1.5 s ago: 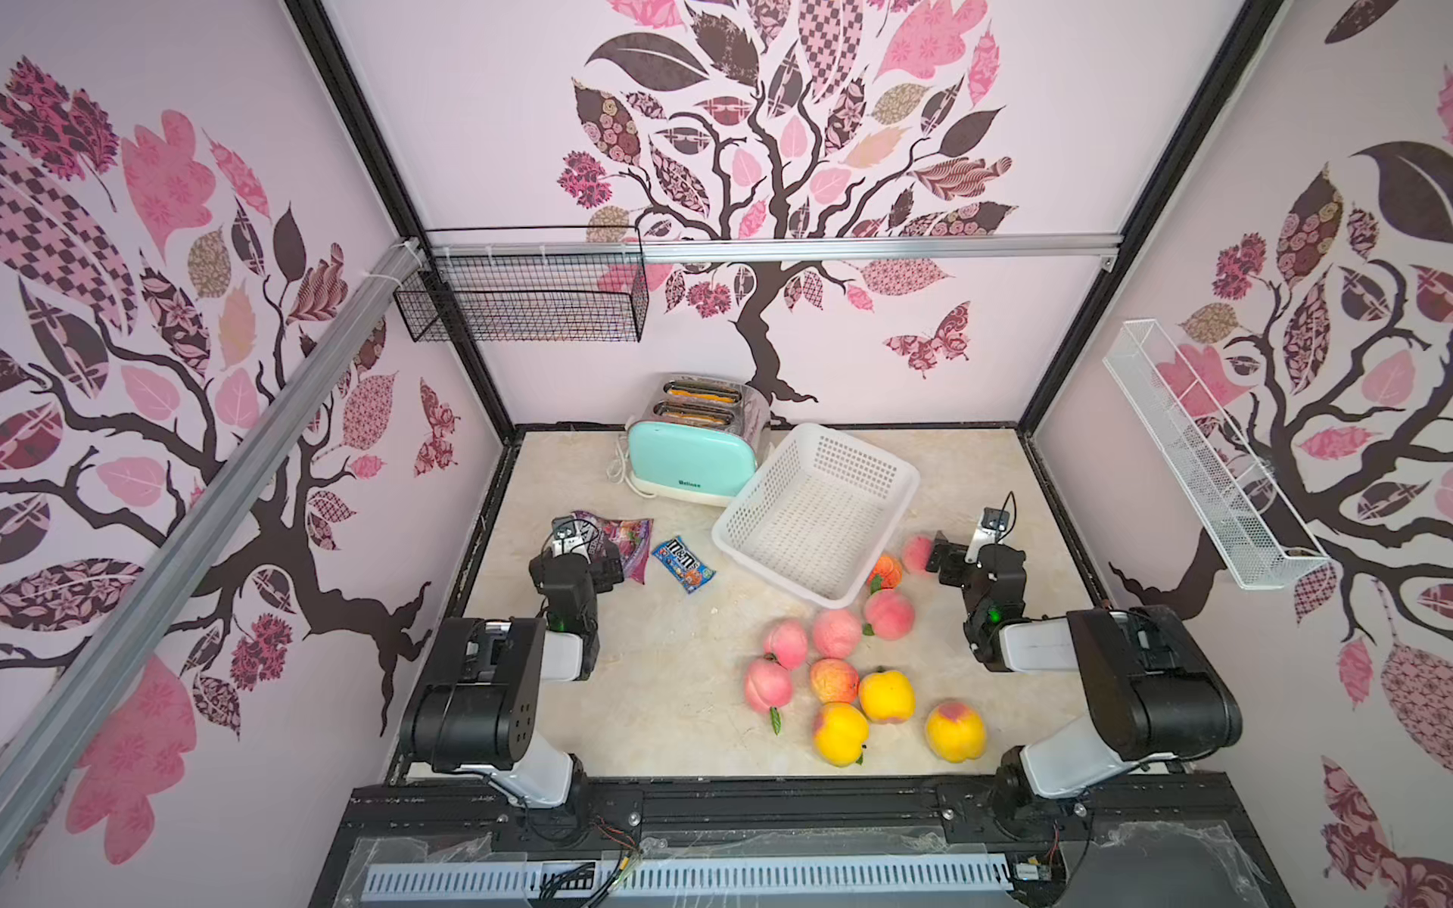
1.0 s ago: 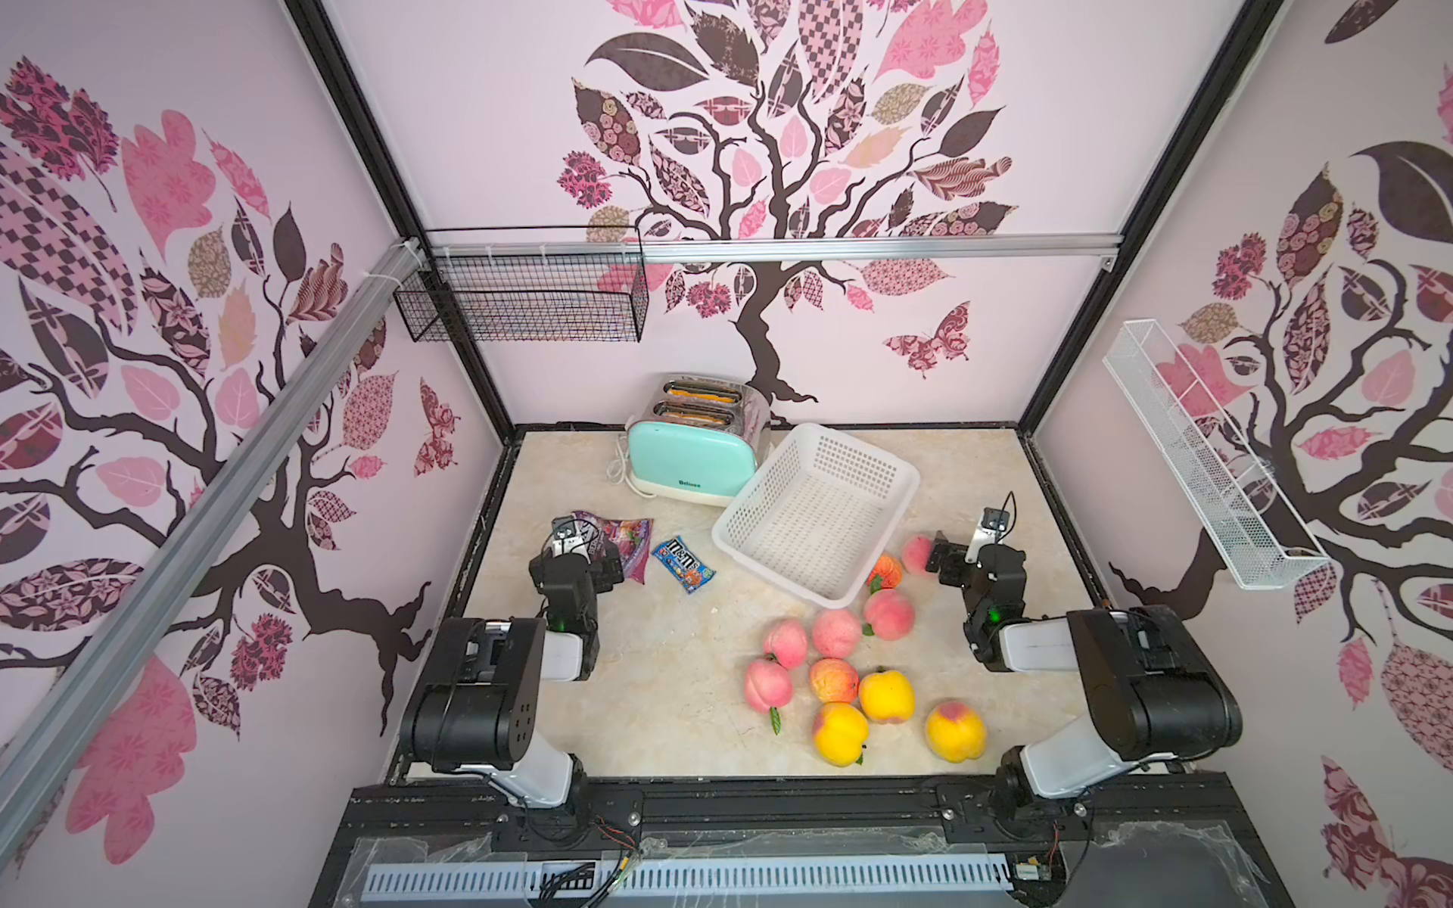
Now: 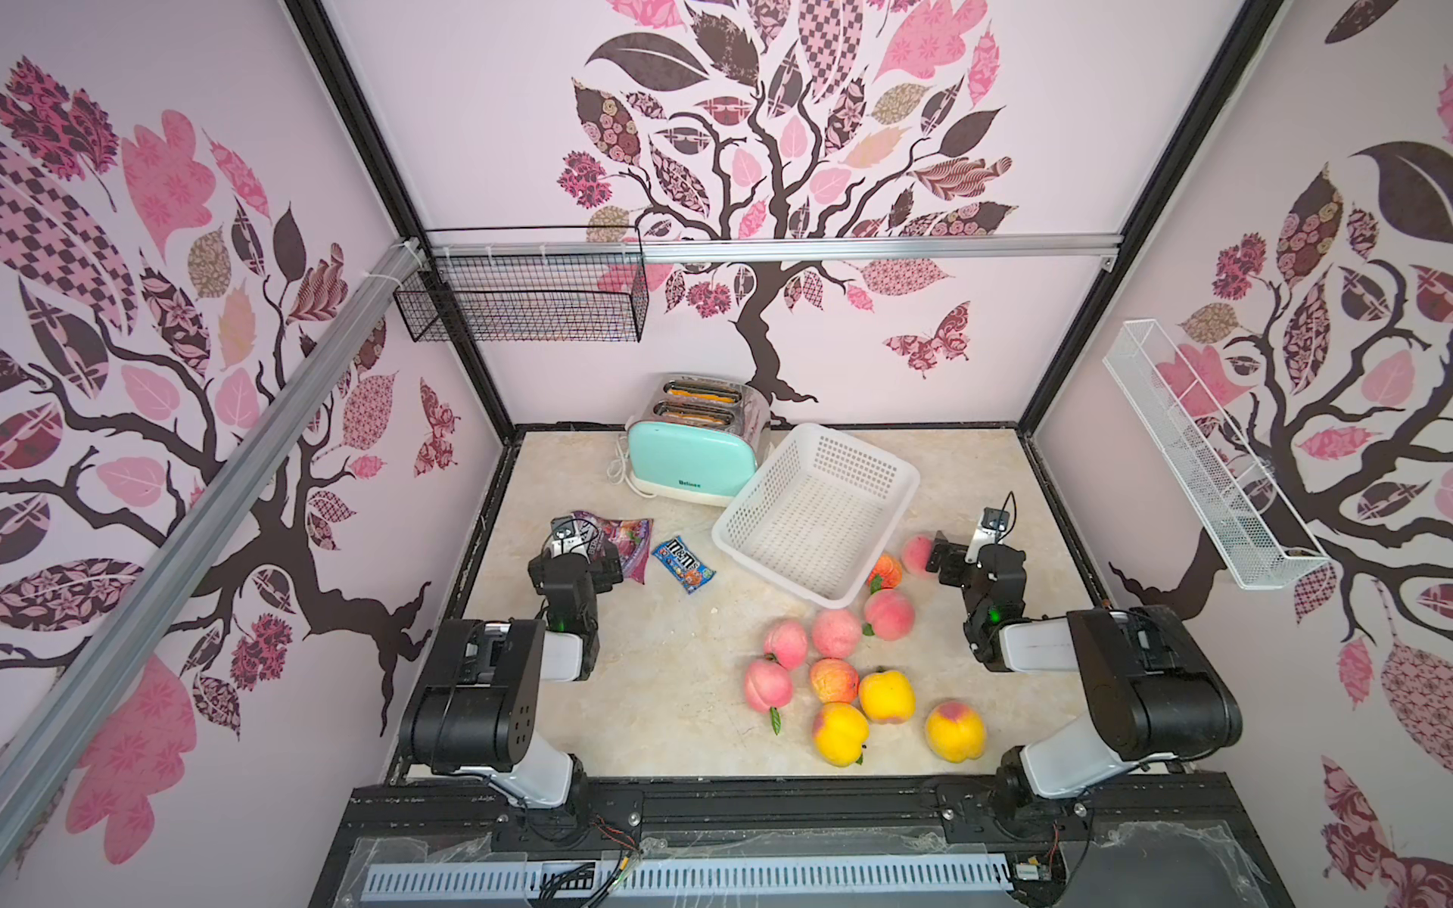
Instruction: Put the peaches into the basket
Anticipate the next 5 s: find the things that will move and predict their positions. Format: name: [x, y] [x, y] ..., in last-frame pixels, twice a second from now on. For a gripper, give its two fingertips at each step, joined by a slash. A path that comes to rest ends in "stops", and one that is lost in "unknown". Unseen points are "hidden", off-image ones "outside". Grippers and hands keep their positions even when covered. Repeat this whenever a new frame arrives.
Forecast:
robot's left gripper: [548, 549]/[603, 538] [547, 512]/[606, 498] [615, 530]/[677, 526] [697, 603]/[754, 620] [722, 638]/[774, 659] [734, 649]/[783, 671] stops
robot's right gripper: [940, 533]/[995, 543] [945, 519]/[1004, 531] [958, 514]/[1022, 531] [930, 582]/[994, 592] [935, 645]/[1002, 664] [922, 691]/[994, 699] [916, 711]/[986, 721] [908, 720]/[977, 730] [909, 727]/[974, 739] [912, 724]/[969, 737] [922, 711]/[979, 727]

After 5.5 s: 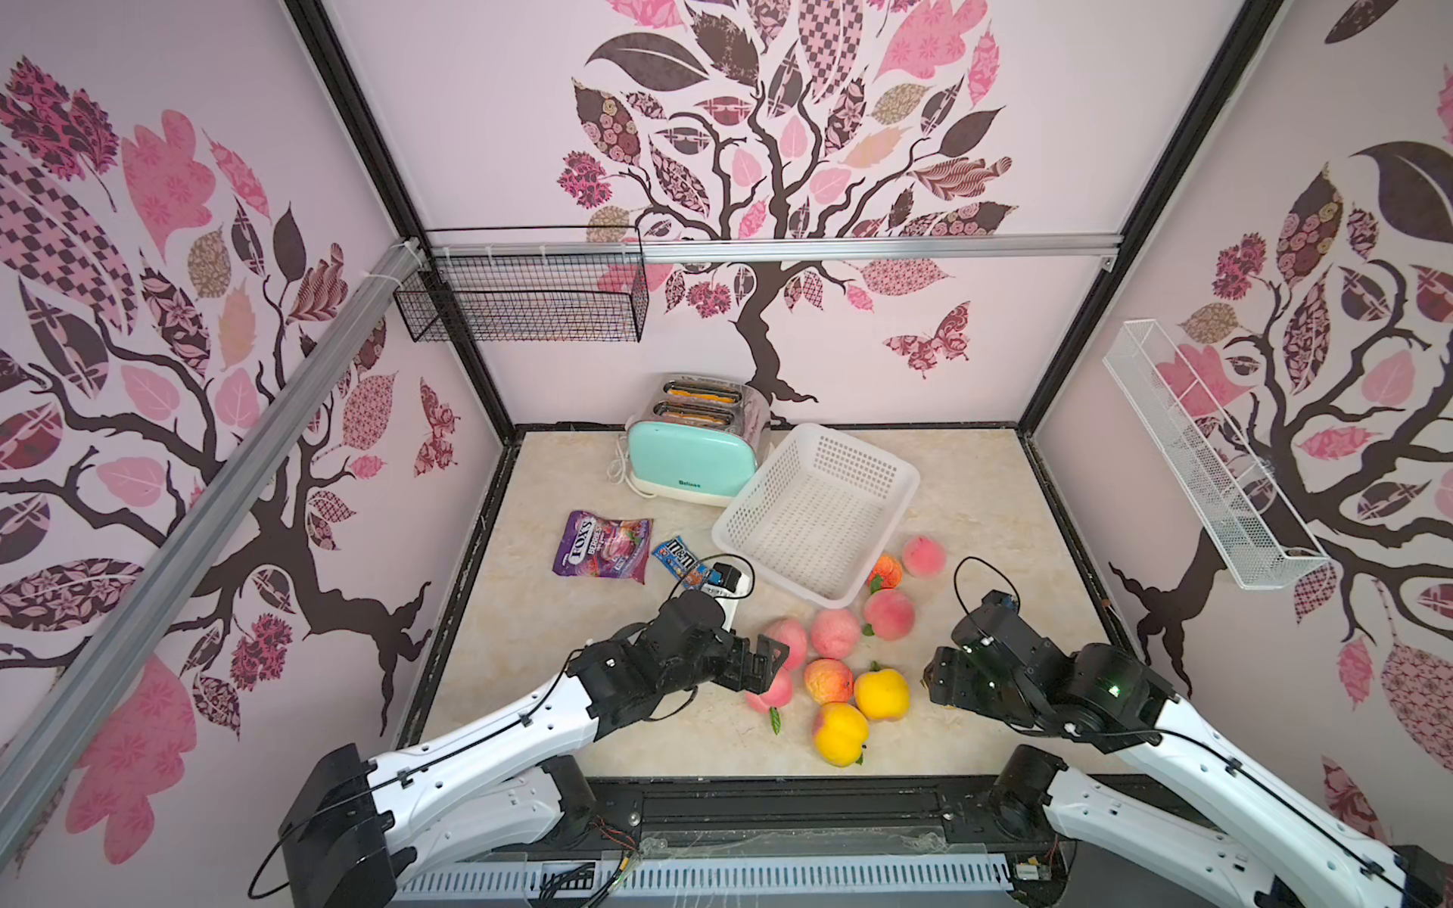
yellow peach with red blush: hidden [922, 602] [894, 535] [867, 480] [849, 474] hidden hidden hidden hidden hidden [833, 488]
robot's left gripper: [737, 635]/[788, 653] [738, 622]/[791, 638] [730, 591]/[785, 603] [732, 575]/[787, 589] [736, 549]/[791, 565] [734, 545]/[789, 561] [730, 548]/[785, 564] [727, 557]/[781, 573] [727, 554]/[782, 570] [723, 554]/[778, 570] [720, 565]/[776, 588]
robot's right gripper: [926, 675]/[981, 689] [894, 602]/[949, 603] [863, 519]/[915, 519] [845, 482]/[894, 481] [829, 477]/[875, 473] [828, 487]/[872, 481] [826, 491]/[869, 485] [824, 494]/[866, 488] [822, 489]/[866, 481] [822, 487]/[868, 478] [838, 469]/[890, 459]

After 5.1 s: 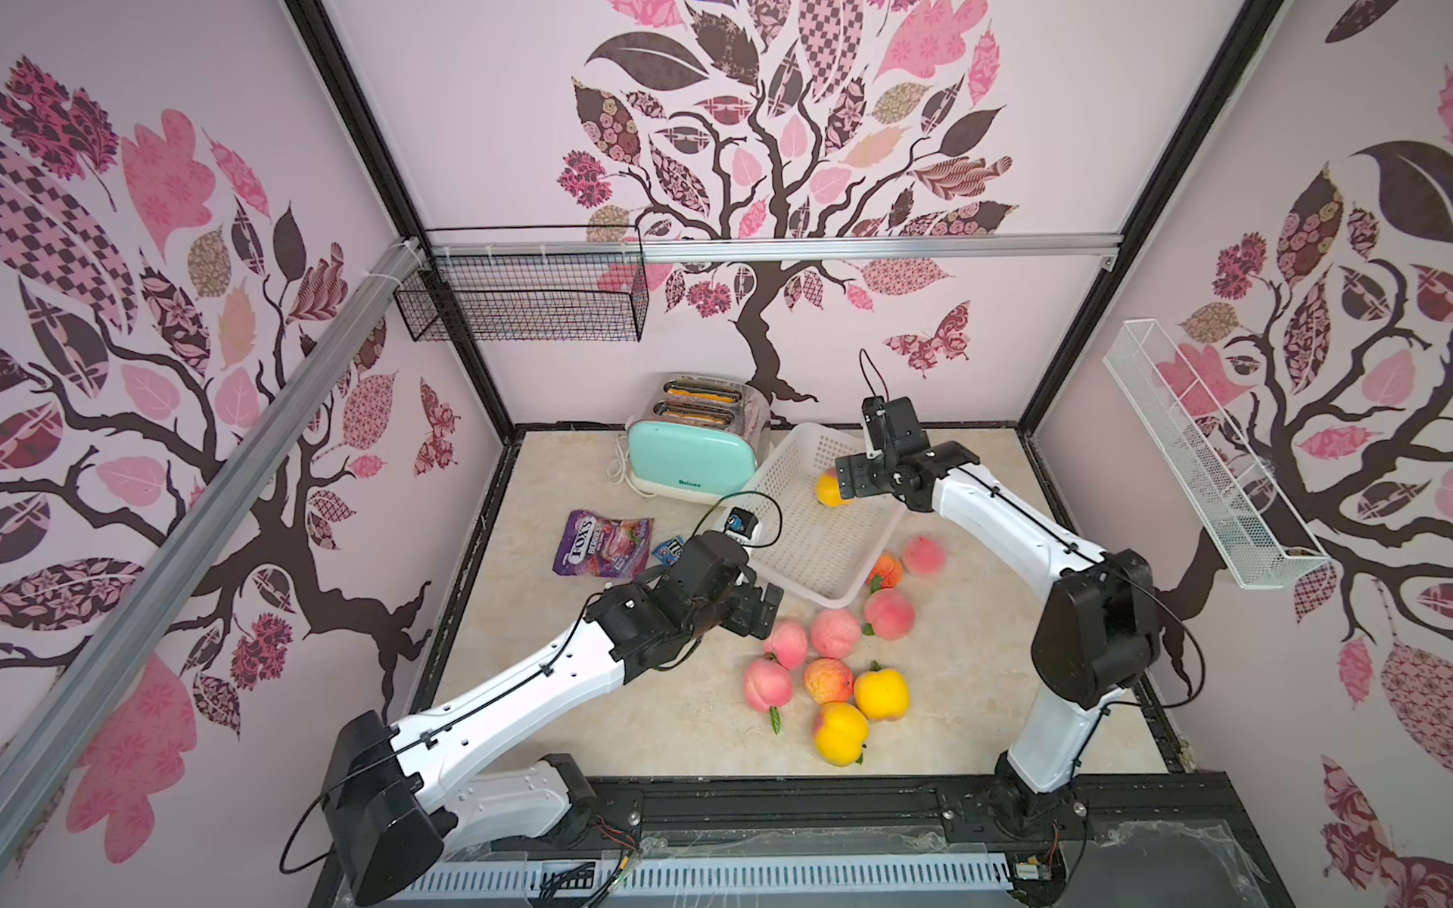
robot's left gripper: [725, 569]/[781, 595] [751, 593]/[805, 628] [765, 606]/[817, 644] [767, 612]/[819, 649] [780, 614]/[831, 651] [777, 609]/[827, 644] [775, 606]/[825, 639] [774, 599]/[824, 631] [769, 599]/[821, 630] [766, 600]/[818, 630] [761, 580]/[814, 609]
robot's right gripper: [845, 474]/[898, 465] [886, 505]/[946, 499] [924, 541]/[984, 547] [917, 543]/[974, 550] [910, 552]/[964, 561] [904, 551]/[956, 561] [906, 547]/[954, 557] [908, 547]/[950, 556] [916, 538]/[956, 547] [935, 531]/[978, 541] [906, 479]/[950, 483]

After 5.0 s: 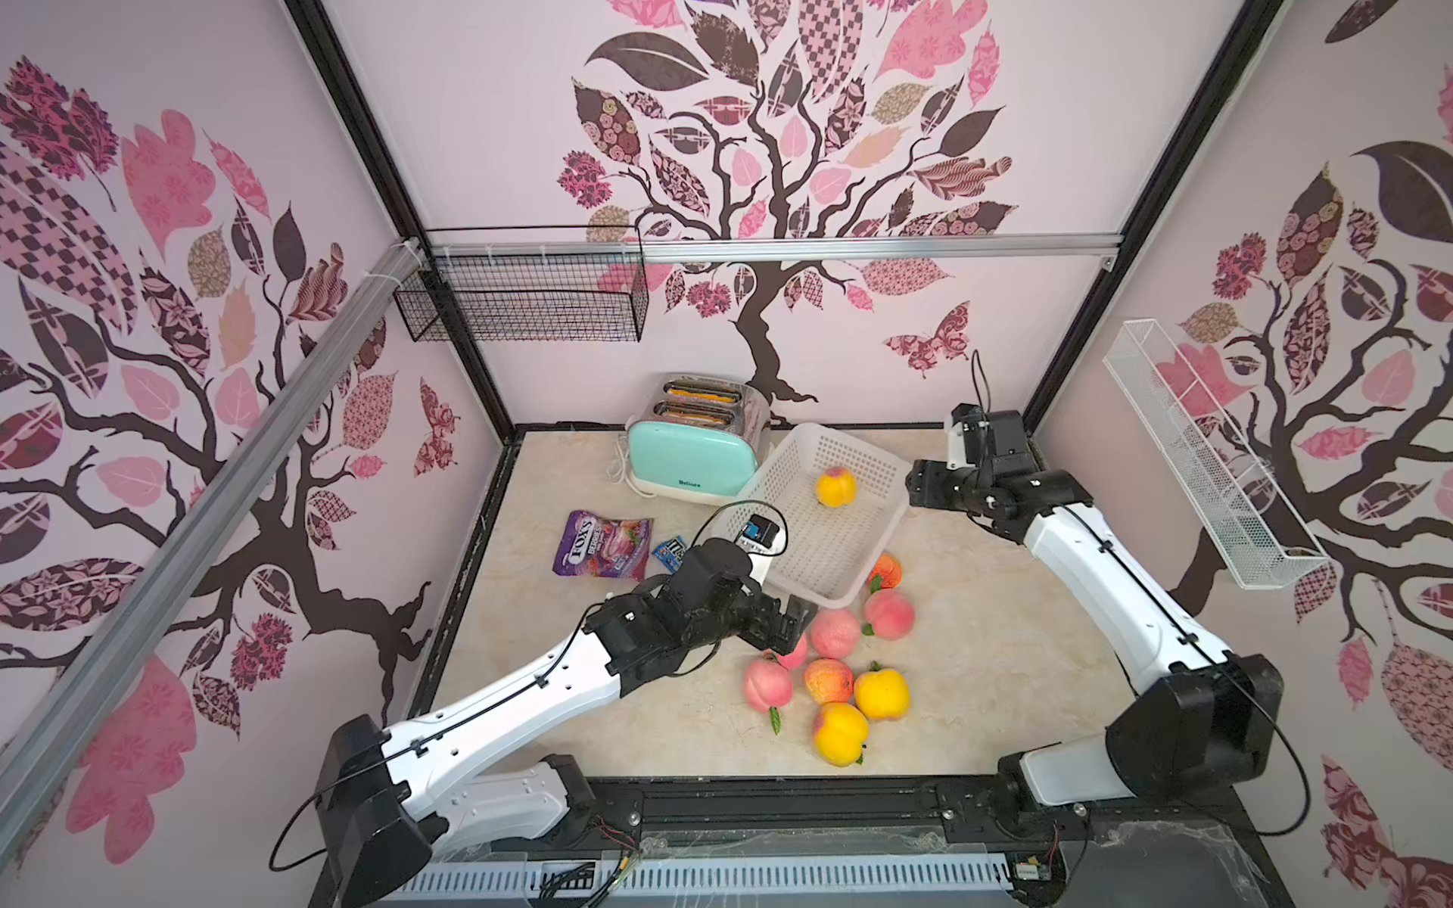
pink peach: hidden hidden hidden [863, 493] [863, 497] [858, 518] [848, 522] stops
robot's left gripper: [762, 581]/[815, 610] [741, 557]/[794, 576] [751, 548]/[803, 567] [753, 547]/[805, 566] [755, 545]/[807, 565] [756, 546]/[807, 565] [742, 559]/[795, 579] [737, 609]/[790, 633] [731, 643]/[785, 666] [731, 662]/[784, 684] [736, 669]/[788, 690]
robot's right gripper: [909, 480]/[953, 484] [872, 464]/[913, 464] [845, 480]/[883, 475] [848, 489]/[886, 481] [843, 492]/[885, 482] [842, 493]/[885, 482] [846, 483]/[894, 473] [850, 519]/[903, 509] [861, 560]/[915, 551] [856, 602]/[909, 591] [862, 630]/[916, 620]

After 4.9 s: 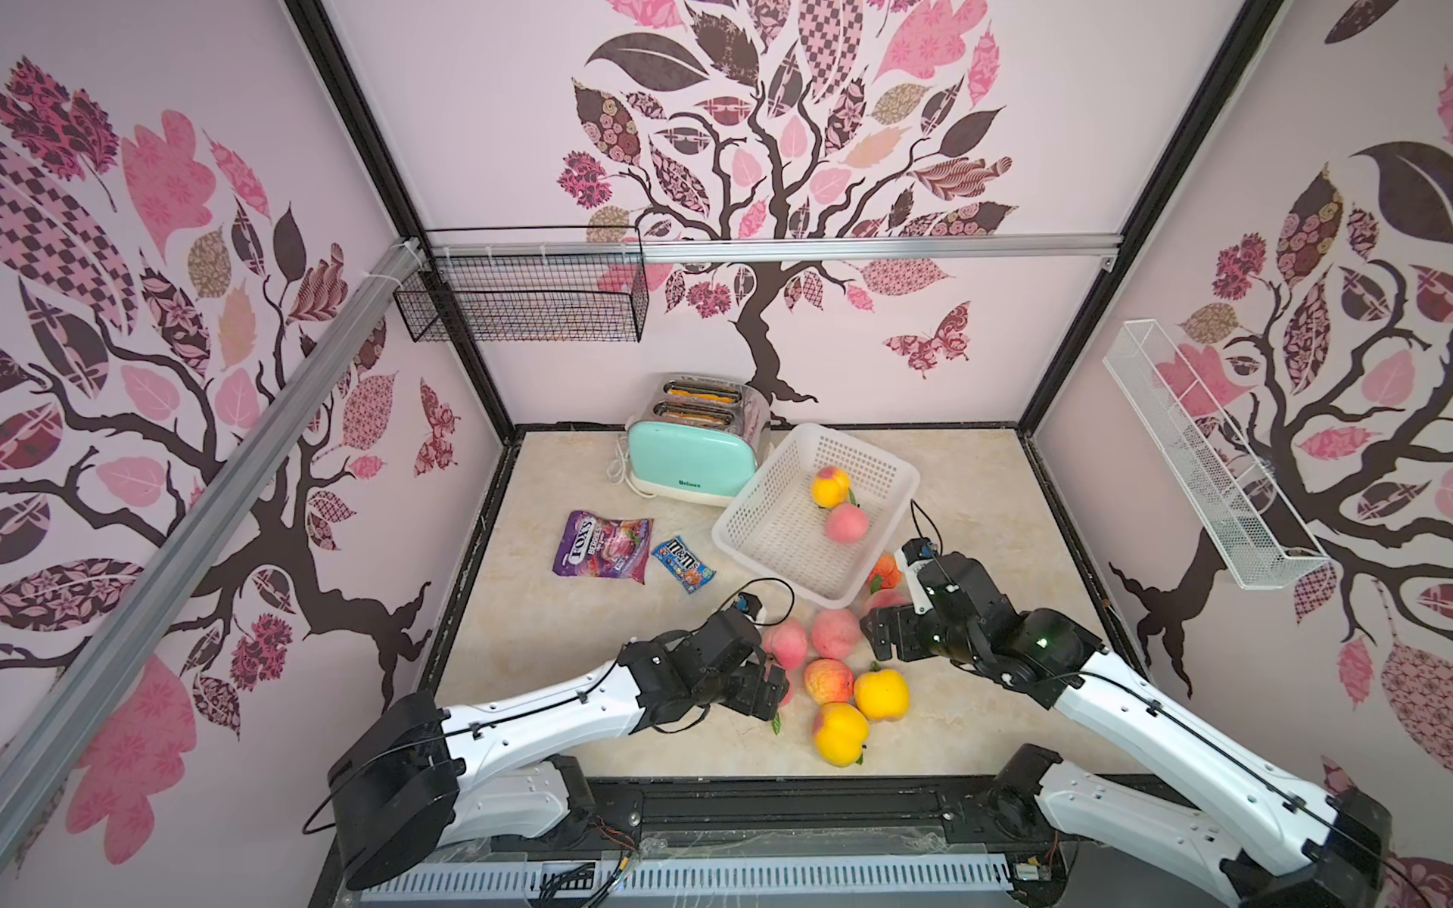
robot's left gripper: [734, 668]/[787, 689] [742, 673]/[793, 693] [746, 678]/[789, 695] [738, 676]/[780, 694] [732, 649]/[776, 668] [748, 571]/[793, 589] [781, 504]/[824, 520] [784, 488]/[824, 502] stops
robot's right gripper: [861, 625]/[915, 614] [862, 635]/[916, 625] [864, 633]/[918, 623] [865, 631]/[919, 621] [864, 627]/[919, 615] [869, 595]/[926, 585] [864, 576]/[921, 565] stops

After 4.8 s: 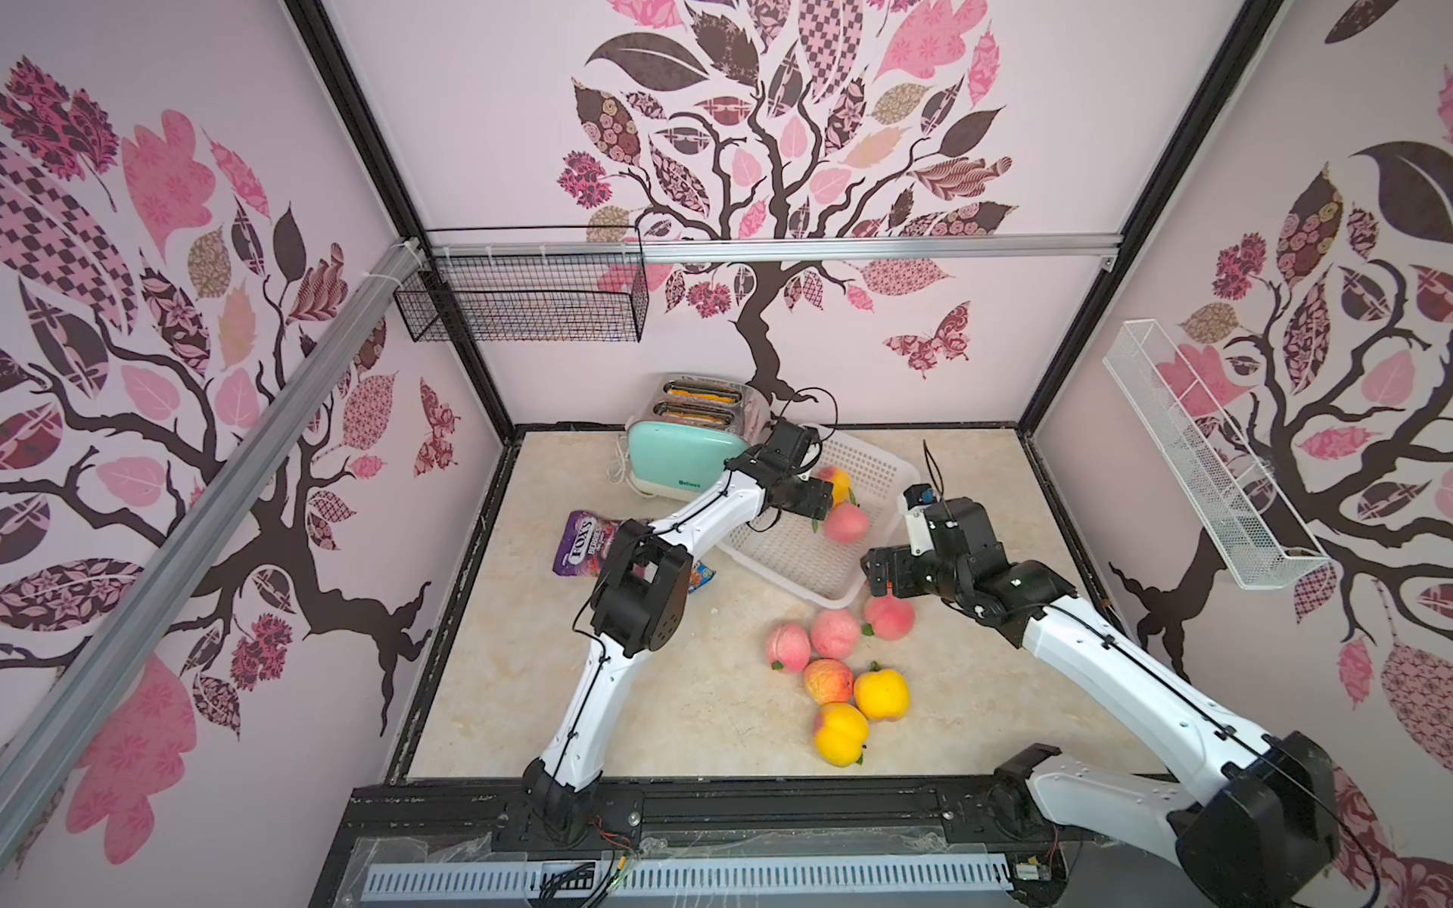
robot's left gripper: [790, 489]/[826, 499] [790, 489]/[826, 498] [790, 489]/[827, 498] [788, 492]/[828, 502] [781, 499]/[821, 509] [775, 500]/[822, 517] [768, 559]/[818, 588] [753, 618]/[803, 650] [775, 646]/[823, 688] stops
robot's right gripper: [863, 562]/[917, 554] [866, 566]/[921, 557] [866, 569]/[920, 560] [867, 568]/[922, 560] [870, 570]/[925, 562] [873, 590]/[929, 585] [871, 622]/[929, 615] [864, 660]/[925, 654] [870, 682]/[932, 678] [858, 687]/[918, 682] [859, 695]/[918, 690]

